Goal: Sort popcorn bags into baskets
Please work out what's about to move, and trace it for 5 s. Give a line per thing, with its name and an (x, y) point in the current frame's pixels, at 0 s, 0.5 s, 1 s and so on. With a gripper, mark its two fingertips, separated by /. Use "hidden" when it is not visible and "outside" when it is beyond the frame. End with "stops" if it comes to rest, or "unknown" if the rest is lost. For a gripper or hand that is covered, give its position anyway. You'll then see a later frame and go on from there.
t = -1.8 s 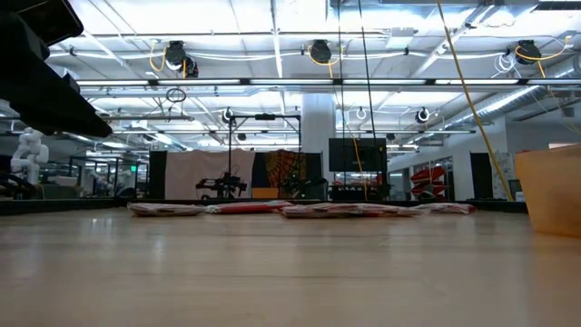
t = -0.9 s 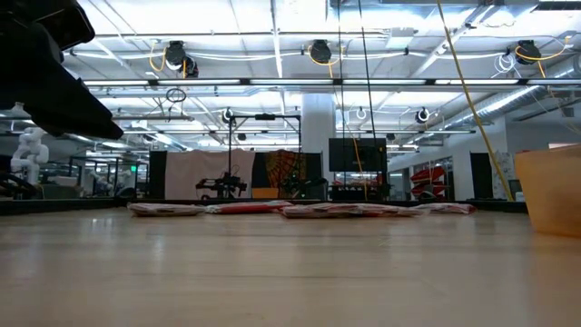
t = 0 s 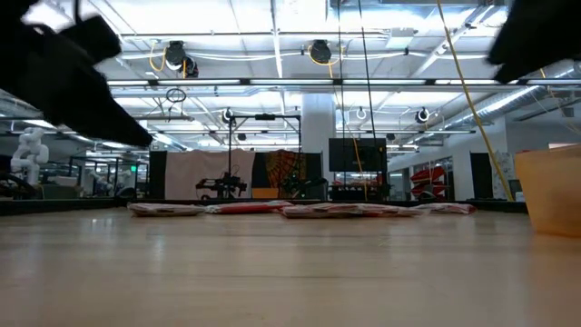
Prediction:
red popcorn bag: (167, 210) (167, 210) (167, 210) (166, 211) (165, 212) (111, 209) (80, 223) (88, 223) (98, 223) (113, 219) (144, 199)
robot's left gripper: (152, 145)/(153, 142) (154, 174)/(163, 179) (148, 188)/(143, 207) (143, 213)/(140, 229) (152, 208)/(151, 209) (3, 176)/(2, 177) outside outside outside (10, 235)/outside (71, 178)/(71, 178)
robot's right gripper: (487, 87)/(495, 100) (306, 96)/(315, 109) (255, 95)/(265, 103) (261, 115)/(270, 121) (270, 132)/(279, 139) (260, 147)/(268, 160) (261, 148)/(269, 161) (262, 147)/(270, 159) (260, 144)/(268, 155) (246, 142)/(254, 155) (197, 159)/(207, 172)

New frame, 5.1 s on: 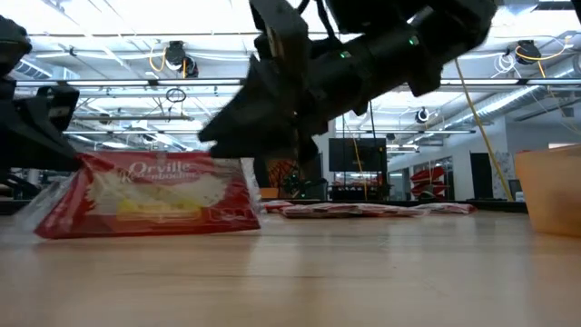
red popcorn bag: (151, 194) (169, 177) (163, 175) (158, 176) (159, 177) (163, 178) (253, 132) (459, 72) (578, 101) (579, 158) hidden
robot's left gripper: (81, 167)/(81, 167) (106, 139)/(106, 139) (108, 139)/(108, 139) (117, 145)/(117, 146) (118, 145)/(117, 146) (119, 141)/(118, 141) (131, 108)/(122, 105) (134, 113)/(120, 100) (136, 115)/(125, 104) (138, 116)/(128, 106) (146, 119)/(139, 110)
robot's right gripper: (202, 162)/(212, 173) (245, 132)/(260, 145) (229, 133)/(242, 157) (224, 113)/(238, 146) (225, 122)/(241, 147) (220, 157)/(228, 166) (299, 133)/(299, 134) (506, 7)/(506, 8) outside outside outside

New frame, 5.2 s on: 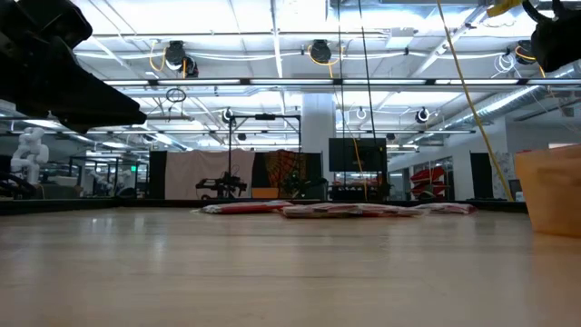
red popcorn bag: (247, 207) (247, 207) (247, 207) (247, 207) (247, 207) (245, 207) (238, 198) (228, 172) (219, 151) (212, 151) (210, 160)
robot's left gripper: (146, 119)/(139, 110) (157, 123)/(153, 115) (174, 131)/(172, 125) (194, 161)/(199, 165) (225, 187)/(227, 195) (226, 217)/(232, 226) (225, 202)/(225, 202) (212, 122)/(212, 122) (189, 100)/(189, 100) (175, 89)/(175, 89) (174, 94)/(165, 84)
robot's right gripper: outside (566, 81)/(562, 102) (392, 51)/(394, 65) (304, 134)/(316, 137) (284, 156)/(297, 157) (285, 151)/(297, 154) (285, 144)/(298, 151) (250, 91)/(265, 96) (245, 103)/(259, 107) (263, 169)/(269, 167) (262, 163)/(262, 163)

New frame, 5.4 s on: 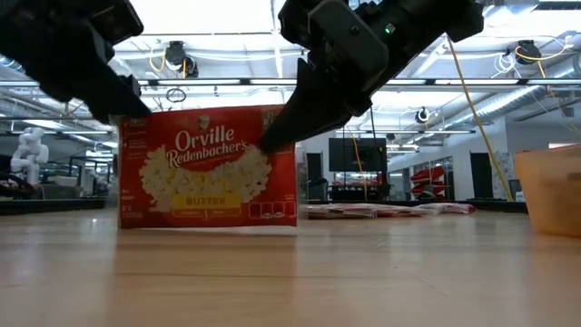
red popcorn bag: (208, 167) (205, 168) (205, 166) (205, 166) (288, 147) hidden hidden hidden hidden hidden hidden
robot's left gripper: (166, 131)/(148, 115) (164, 164)/(163, 163) (167, 159)/(166, 158) (167, 158)/(166, 156) (181, 150)/(171, 133) (180, 152)/(171, 137) (176, 153)/(168, 140) stops
robot's right gripper: (263, 168)/(264, 168) (265, 169)/(266, 169) (270, 162)/(277, 164) (272, 154)/(273, 155) (325, 126)/(325, 126) (470, 12)/(470, 12) outside outside outside outside outside

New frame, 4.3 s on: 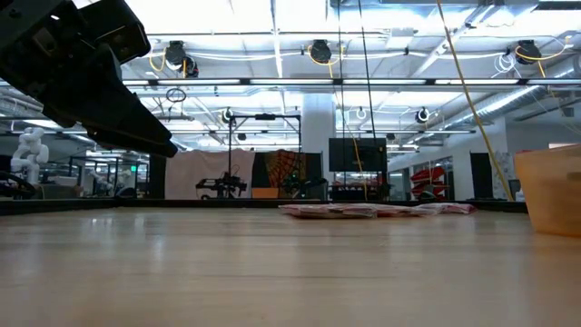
robot's left gripper: (176, 153)/(168, 141) (176, 153)/(168, 141) (176, 153)/(168, 142) (176, 153)/(168, 142) (181, 147)/(173, 133) (196, 150)/(194, 140) (204, 150)/(205, 141) (207, 152)/(210, 142) (208, 151)/(212, 142) (214, 154)/(222, 145) (238, 200)/(249, 190)
robot's right gripper: outside outside outside outside outside (504, 63)/(514, 75) (359, 123)/(367, 132) (327, 209)/(334, 203) (322, 229)/(326, 222) (309, 216)/(309, 216) (320, 196)/(320, 196)

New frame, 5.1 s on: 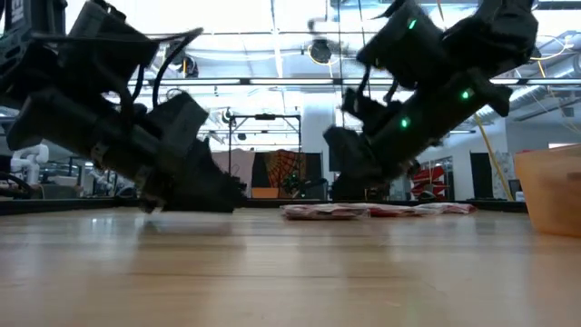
red popcorn bag: (325, 212) (306, 212) (296, 213) (286, 213) (278, 212) (285, 197) (291, 183) (295, 168) (292, 153) (297, 153) (331, 148)
robot's left gripper: (236, 209)/(248, 201) (247, 212)/(261, 200) (258, 232)/(280, 209) (233, 217)/(250, 203) (213, 204)/(230, 191) (226, 225)/(244, 213) (232, 223)/(232, 223) (237, 153)/(237, 153) (229, 142)/(229, 142) (230, 141)/(230, 141) (230, 136)/(233, 133)
robot's right gripper: (332, 207)/(332, 207) (329, 228)/(329, 228) (316, 218)/(316, 218) (316, 217)/(316, 217) (315, 216)/(315, 216) (310, 207)/(310, 207) (302, 160)/(303, 161) (333, 119)/(341, 127) (329, 118)/(338, 134) (308, 144)/(315, 154) (335, 141)/(336, 142)

